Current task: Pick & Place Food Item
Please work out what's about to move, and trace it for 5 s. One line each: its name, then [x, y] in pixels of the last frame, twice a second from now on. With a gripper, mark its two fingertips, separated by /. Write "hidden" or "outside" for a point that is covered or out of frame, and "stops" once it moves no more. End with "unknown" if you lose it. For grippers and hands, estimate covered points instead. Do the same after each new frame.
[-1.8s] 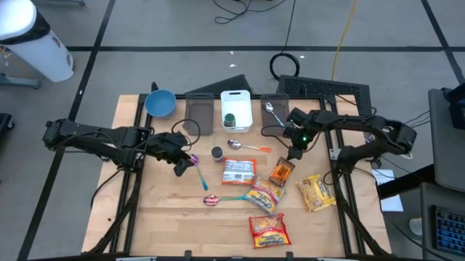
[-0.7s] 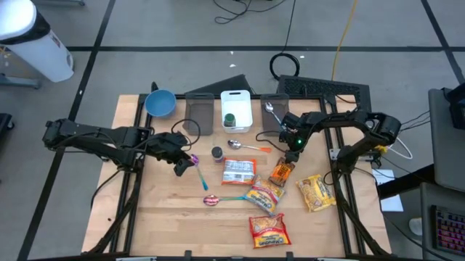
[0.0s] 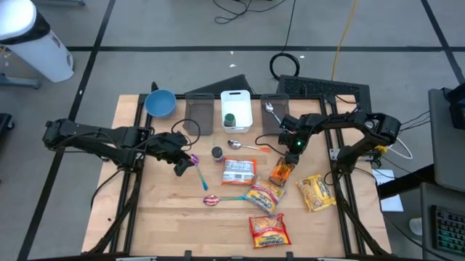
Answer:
small orange snack packet: [281, 172] [281, 172] [281, 172] [281, 170] [282, 161] [283, 152] [282, 146] [272, 142] [260, 142] [250, 146] [245, 151]
robot's left gripper: [191, 158]/[195, 164] [191, 158]/[195, 164] [191, 158]/[195, 164] [191, 158]/[195, 164] [191, 154]/[195, 160] [192, 151]/[196, 157] [192, 151]/[196, 157] [197, 150]/[200, 156] [206, 135]/[209, 141] [230, 128]/[232, 137] [245, 139]/[244, 149]
robot's right gripper: [287, 164]/[287, 162] [287, 163]/[287, 163] [287, 163]/[287, 163] [287, 162]/[287, 162] [291, 160]/[291, 160] [290, 147]/[290, 147] [288, 137]/[288, 137] [280, 135]/[280, 135] [265, 138]/[265, 138] [254, 144]/[254, 144] [249, 144]/[249, 144]

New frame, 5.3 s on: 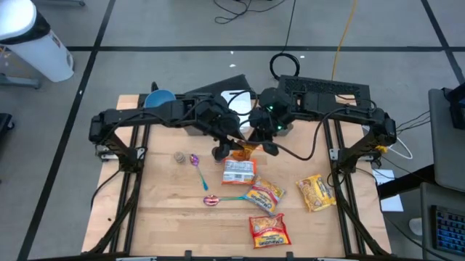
small orange snack packet: [243, 151] [241, 151] [242, 149] [242, 149] [243, 147] [242, 147] [241, 148] [238, 139] [233, 126] [230, 115] [229, 103]
robot's left gripper: [244, 139]/[244, 149] [243, 137]/[243, 147] [243, 135]/[243, 144] [243, 136]/[243, 142] [243, 140]/[243, 141] [243, 141]/[243, 141] [243, 143]/[243, 143] [237, 132]/[237, 132] [230, 117]/[230, 117] [227, 108]/[227, 108] [225, 94]/[225, 94]
robot's right gripper: [247, 144]/[247, 144] [246, 144]/[246, 144] [246, 144]/[246, 144] [246, 144]/[246, 144] [246, 144]/[246, 144] [246, 144]/[246, 144] [244, 144]/[243, 136] [246, 133]/[246, 122] [247, 119]/[249, 109] [255, 121]/[256, 114] [263, 123]/[264, 118]

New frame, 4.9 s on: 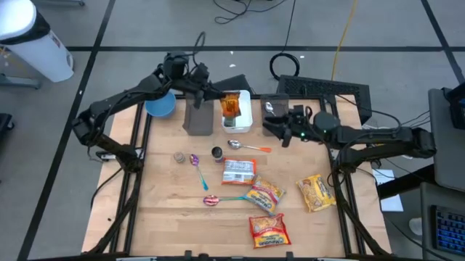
small orange snack packet: [230, 104] [224, 91] [229, 81] [232, 77] [232, 87] [232, 89] [233, 92] [233, 95] [235, 94] stops
robot's left gripper: [225, 96]/[225, 96] [219, 84]/[219, 84] [227, 79]/[227, 79] [229, 71]/[229, 71] [230, 81]/[230, 81] [231, 85]/[231, 85] [233, 87]/[233, 87] [233, 89]/[233, 89] [234, 88]/[234, 88] [235, 93]/[235, 93] [236, 89]/[237, 89]
robot's right gripper: [263, 123]/[265, 119] [262, 117]/[264, 113] [259, 115]/[262, 112] [258, 118]/[260, 113] [260, 110]/[262, 106] [261, 108]/[263, 105] stops

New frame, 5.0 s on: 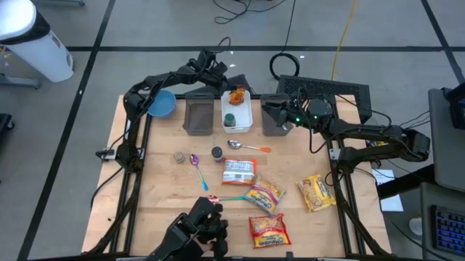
robot's left gripper: [236, 89]/[237, 89] [237, 88]/[237, 89] [236, 87]/[237, 89] [235, 86]/[237, 88] [232, 70]/[234, 73] [222, 53]/[223, 57] [189, 80]/[191, 85] [165, 118]/[166, 123] [178, 139]/[179, 143] [193, 143]/[195, 146] [190, 147]/[192, 150]
robot's right gripper: [262, 106]/[265, 104] [262, 106]/[265, 104] [262, 106]/[265, 104] [262, 106]/[265, 104] [262, 106]/[265, 103] [263, 103]/[266, 100] [263, 103]/[266, 100] [262, 106]/[265, 102] [258, 120]/[260, 116] [256, 129]/[257, 125] [256, 133]/[257, 129]

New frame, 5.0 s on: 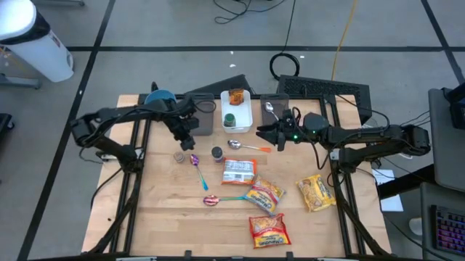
robot's left gripper: [190, 147]/[192, 150] [188, 150]/[190, 154] [187, 151]/[189, 155] [187, 146]/[190, 150] [179, 137]/[183, 141] [178, 153]/[182, 153] [184, 168]/[189, 167] [189, 169]/[195, 168] [189, 164]/[195, 163] [186, 158]/[192, 158] [186, 155]/[192, 155]
robot's right gripper: [256, 133]/[257, 129] [256, 133]/[257, 128] [256, 134]/[257, 129] [256, 134]/[257, 129] [256, 134]/[257, 129] [256, 137]/[256, 132] [256, 142]/[256, 137] stops

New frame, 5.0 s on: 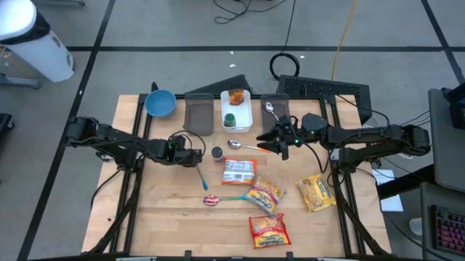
iridescent purple and teal spoon: [199, 171] [199, 171] [201, 173] [203, 172] [200, 175] [197, 173] [197, 149] [211, 138] [225, 134] [234, 129] [239, 126]
robot's left gripper: [186, 155]/[192, 155] [188, 157]/[194, 158] [193, 159]/[199, 160] [196, 159]/[197, 159] [196, 161]/[197, 161] [196, 156]/[196, 156] [193, 131]/[193, 131] [210, 116]/[210, 117] [234, 116]/[234, 116] [236, 110]/[236, 111] [236, 109]/[236, 109]
robot's right gripper: [257, 145]/[256, 139] [257, 145]/[256, 139] [257, 145]/[256, 139] [257, 145]/[256, 139] [257, 145]/[256, 139] [257, 145]/[256, 139] [257, 141]/[256, 136] [255, 136]/[253, 132] [246, 138]/[245, 136] [244, 143]/[244, 141] [244, 143]/[244, 140]

